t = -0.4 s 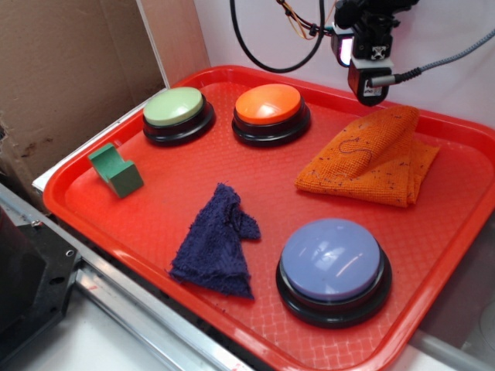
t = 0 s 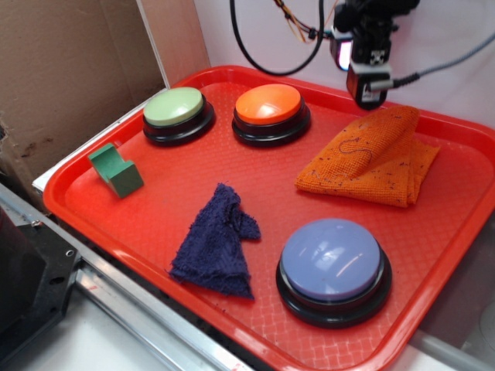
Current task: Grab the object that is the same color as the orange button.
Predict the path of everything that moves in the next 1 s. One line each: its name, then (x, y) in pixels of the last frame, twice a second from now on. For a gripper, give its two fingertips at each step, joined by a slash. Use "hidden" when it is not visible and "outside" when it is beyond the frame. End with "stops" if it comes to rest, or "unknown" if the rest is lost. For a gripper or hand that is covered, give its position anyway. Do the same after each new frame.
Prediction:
robot's right gripper: (356, 76)/(374, 105) (347, 123)/(364, 153) (350, 141)/(367, 167)

